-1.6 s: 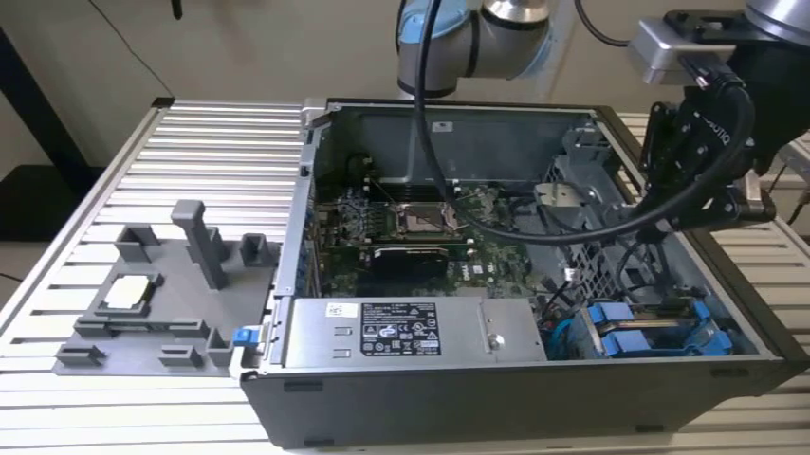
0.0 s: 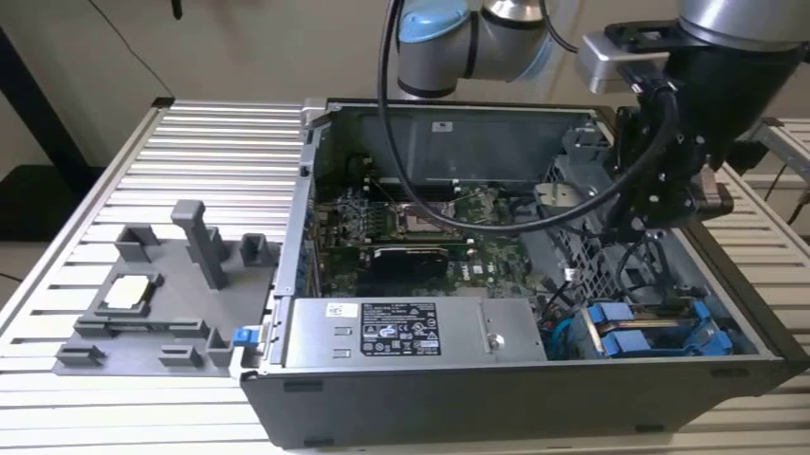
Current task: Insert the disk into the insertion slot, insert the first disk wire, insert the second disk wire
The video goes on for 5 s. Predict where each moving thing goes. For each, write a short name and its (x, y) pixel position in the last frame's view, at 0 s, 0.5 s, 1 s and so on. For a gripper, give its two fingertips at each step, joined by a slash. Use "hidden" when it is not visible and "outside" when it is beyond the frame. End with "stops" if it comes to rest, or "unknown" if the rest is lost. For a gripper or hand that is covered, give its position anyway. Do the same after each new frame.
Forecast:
gripper: (619, 224)/(627, 237) (613, 226)/(621, 238) (607, 225)/(615, 237) (606, 227)/(614, 239) (600, 230)/(608, 242) stops

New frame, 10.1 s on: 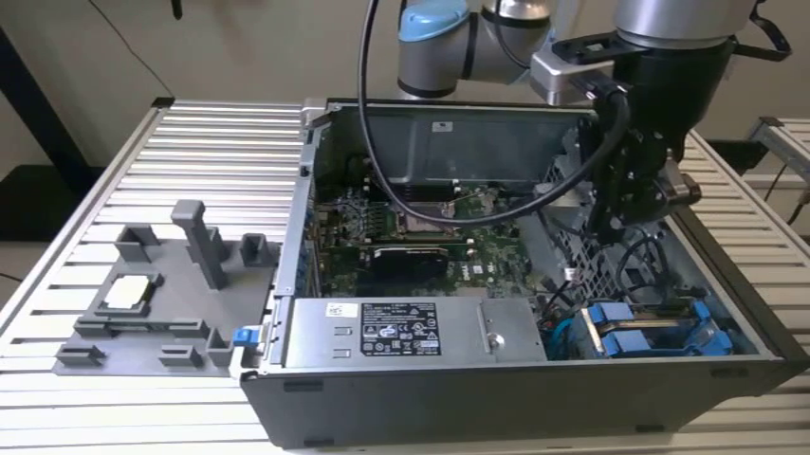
black disk cable: (566, 229) (566, 229) (565, 228) (564, 226) (564, 225) (567, 227) (571, 230) (581, 235) (592, 237) (600, 236) (605, 236)
gripper: (601, 229)/(610, 239) (601, 232)/(609, 242) (597, 227)/(605, 238) (595, 223)/(603, 234) (598, 228)/(601, 232) (598, 229)/(601, 234) (603, 240)/(607, 245) (615, 258)/(619, 263) (628, 276)/(632, 282) (639, 280)/(643, 285) (648, 280)/(652, 286)

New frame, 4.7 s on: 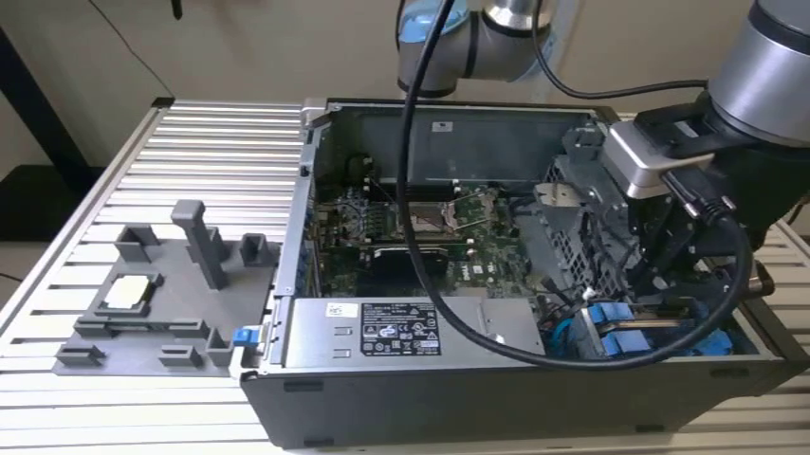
black disk cable: (604, 235) (606, 237) (607, 238) (609, 240) (611, 240) (612, 241) stops
gripper: (643, 280)/(647, 286) (651, 280)/(655, 286) (653, 280)/(656, 286) (652, 281)/(655, 287) (653, 283)/(657, 289) (655, 285)/(658, 291) (657, 287)/(661, 293) stops

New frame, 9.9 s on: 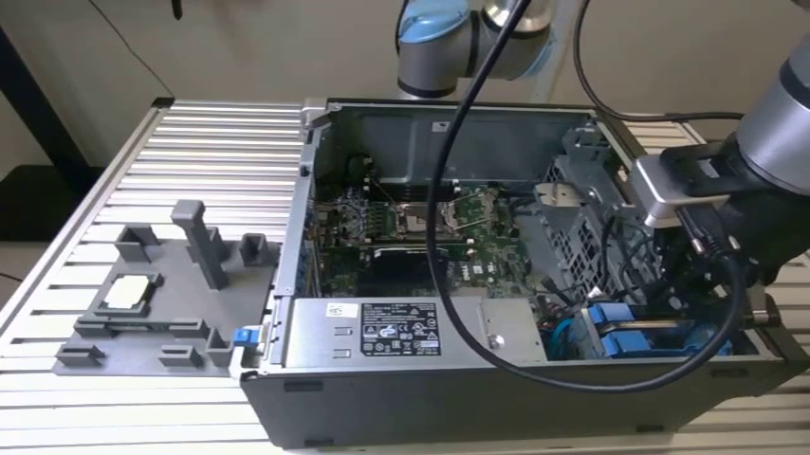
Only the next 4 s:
gripper: (660, 297)/(663, 303) (657, 299)/(660, 306) (652, 297)/(658, 310) (652, 297)/(658, 310) (653, 295)/(660, 308) (655, 295)/(661, 308) (655, 294)/(662, 307) (658, 291)/(665, 304) (666, 281)/(673, 294)

